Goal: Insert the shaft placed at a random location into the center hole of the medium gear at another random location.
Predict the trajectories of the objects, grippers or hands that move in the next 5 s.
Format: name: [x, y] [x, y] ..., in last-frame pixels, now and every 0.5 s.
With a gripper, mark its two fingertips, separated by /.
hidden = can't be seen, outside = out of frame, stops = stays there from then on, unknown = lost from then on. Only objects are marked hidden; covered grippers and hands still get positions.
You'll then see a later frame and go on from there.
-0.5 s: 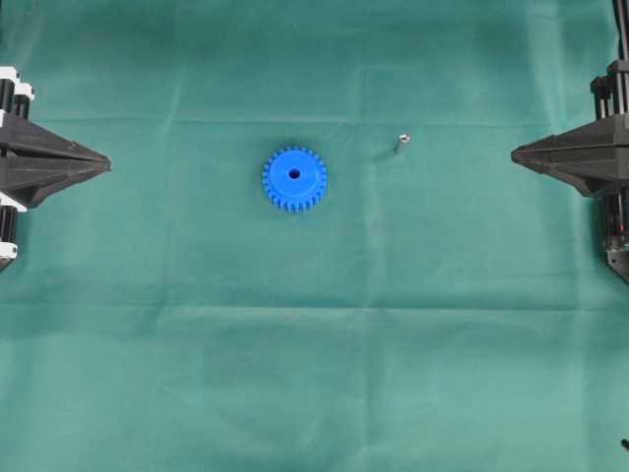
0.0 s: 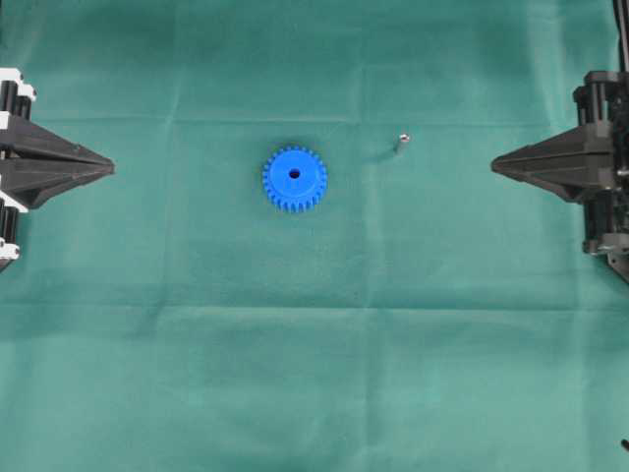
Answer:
small metal shaft: [402, 144] [402, 144] [402, 144] [401, 143] [398, 141] [396, 140] [360, 144] [324, 149] [296, 154] [294, 162] [294, 167]
right gripper: [491, 162]/[491, 168] [455, 143]/[449, 164] [419, 124]/[406, 161] [403, 119]/[390, 154] [400, 122]/[392, 145] [397, 125]/[393, 136] [360, 130]/[356, 142] [323, 136]/[320, 148] [295, 140]/[292, 153] [292, 148]/[289, 161] [291, 154]/[288, 167]

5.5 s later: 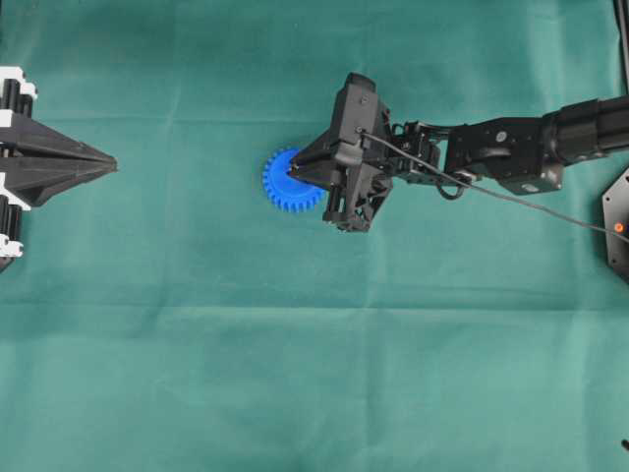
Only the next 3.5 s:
right gripper: [290, 161]/[287, 173] [288, 163]/[285, 175] [288, 163]/[285, 175] [286, 144]/[278, 189] [310, 107]/[301, 169] [385, 106]/[378, 170] [431, 111]/[426, 175] [431, 111]/[425, 175]

